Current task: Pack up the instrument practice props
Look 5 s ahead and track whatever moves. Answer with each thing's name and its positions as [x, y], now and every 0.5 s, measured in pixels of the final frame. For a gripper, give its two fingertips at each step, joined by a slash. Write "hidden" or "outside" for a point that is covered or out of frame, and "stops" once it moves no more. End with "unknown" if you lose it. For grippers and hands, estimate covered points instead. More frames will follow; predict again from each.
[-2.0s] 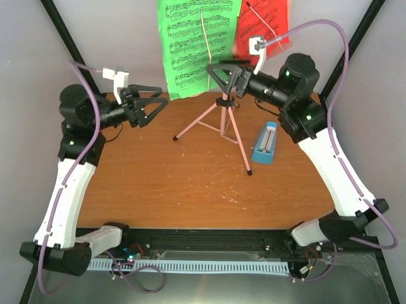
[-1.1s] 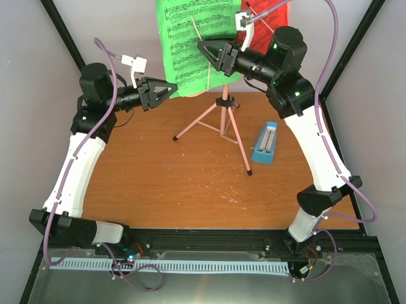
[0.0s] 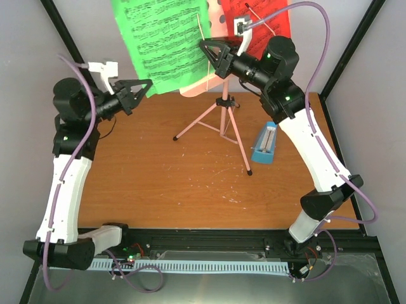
green sheet music: [165, 40] [119, 64] [133, 116] [173, 150] [205, 169] [213, 168] [212, 162] stops
red sheet music: [258, 32] [258, 32] [256, 32] [256, 32] [256, 32] [256, 32] [256, 32] [256, 32] [256, 32] [255, 32] [274, 38]
pink music stand: [225, 72] [225, 72] [224, 71] [224, 71] [224, 71] [224, 71] [224, 71] [224, 71] [224, 71] [223, 71] [241, 77]
robot's left gripper: [151, 82]/[151, 82] [121, 96]/[121, 96] [137, 138]/[137, 138] [173, 170]/[173, 170] [199, 184]/[199, 184] [203, 183]/[204, 183] [185, 163]/[198, 163] [171, 144]/[185, 148] [148, 127]/[166, 132] stops
robot's right gripper: [200, 44]/[201, 44] [200, 43]/[201, 43] [193, 49]/[202, 45] [209, 88]/[223, 75] [238, 134]/[255, 124] [248, 140]/[267, 135] [253, 137]/[274, 135] [233, 124]/[252, 122] [227, 127]/[240, 124] [231, 134]/[234, 132] [238, 145]/[241, 144]

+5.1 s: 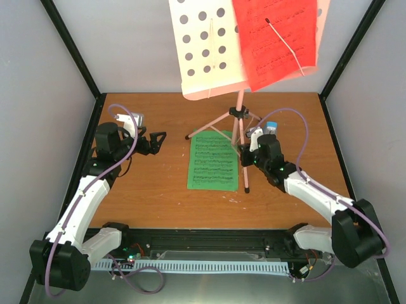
red sheet music: [277, 39] [277, 40] [269, 40] stops
robot's left gripper: [145, 128]/[165, 133] [145, 129]/[165, 134] [144, 129]/[164, 134] [155, 129]/[170, 137] [206, 99]/[213, 118] [223, 71]/[237, 80] [227, 65]/[241, 70] [236, 65]/[245, 68] [239, 64]/[244, 66] stops
robot's right gripper: [240, 146]/[242, 145] [234, 145]/[237, 145] [224, 141]/[240, 142] [249, 140]/[269, 140] [265, 116]/[286, 111] [257, 63]/[284, 56] [256, 59]/[285, 52] [260, 58]/[287, 50] [258, 45]/[283, 37] [262, 42]/[274, 37] [271, 38]/[272, 38]

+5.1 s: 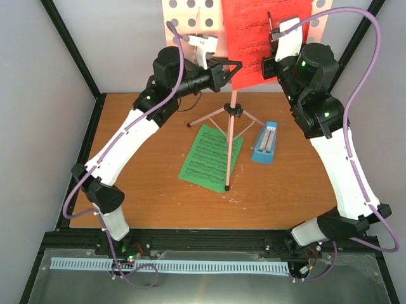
red sheet music: [266, 41] [244, 63] [224, 127] [211, 148] [199, 159] [196, 163] [205, 159] [211, 157] [214, 156] stops
robot's left gripper: [240, 64]/[240, 64] [219, 98]/[219, 98] [195, 156]/[195, 156] [179, 175]/[179, 175] [176, 179]/[177, 179] [182, 174]/[182, 174] [190, 168]/[190, 168] [199, 167]/[199, 167] [186, 158]/[197, 160] [190, 147]/[203, 151] [218, 138]/[231, 142]
robot's right gripper: [272, 37]/[273, 37] [274, 35]/[275, 35] [267, 38]/[282, 36] [265, 63]/[300, 57] [278, 102]/[310, 97] [277, 114]/[307, 110] [273, 116]/[303, 112] [274, 119]/[303, 115] [274, 124]/[302, 120] [259, 147]/[282, 148] [265, 150]/[285, 154]

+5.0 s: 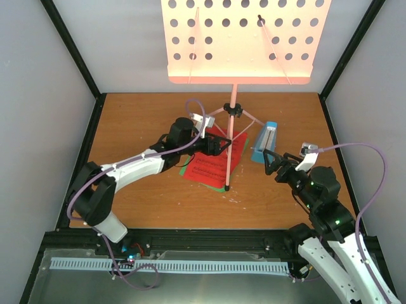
pink music stand: [239, 74] [239, 74] [238, 75] [232, 80] [226, 85] [226, 85] [227, 85] [227, 85] [229, 84] [232, 82] [232, 82]
blue metronome: [265, 144] [265, 144] [265, 144] [265, 145] [266, 153] stops
robot's left gripper: [218, 138]/[231, 142] [231, 131]/[239, 135] [234, 134]/[236, 135] [224, 146]/[226, 147] [214, 151]/[225, 159] [186, 132]/[202, 143] [152, 136]/[172, 142] stops
robot's right gripper: [265, 150]/[285, 154] [264, 152]/[284, 158] [263, 153]/[282, 159] [264, 154]/[283, 160] [260, 156]/[279, 161] [240, 148]/[255, 151] [227, 131]/[235, 134] [227, 131]/[228, 132] [230, 132]/[231, 131] [232, 131]/[234, 129] [234, 146]/[252, 133]

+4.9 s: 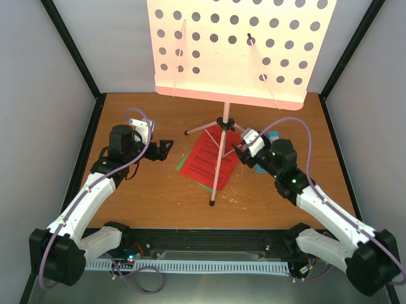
robot's right gripper: [232, 144]/[246, 131] [233, 144]/[248, 142] [246, 128]/[247, 144] [234, 125]/[234, 141] [231, 126]/[231, 131] [233, 127]/[232, 133] [235, 126]/[234, 131] [234, 127]/[234, 128] [234, 126]/[235, 126] [237, 127]/[238, 126] [239, 136]/[251, 134]

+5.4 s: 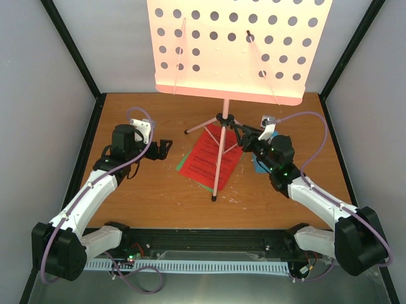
robot's right gripper: [235, 126]/[242, 126] [228, 122]/[231, 122] [228, 126]/[230, 126] [230, 127]/[232, 126] [232, 129]/[238, 122] [236, 141]/[255, 133] [242, 119]/[246, 132] [236, 118]/[236, 129] [234, 121]/[234, 127] [234, 124]/[234, 125] [233, 126]/[239, 126]

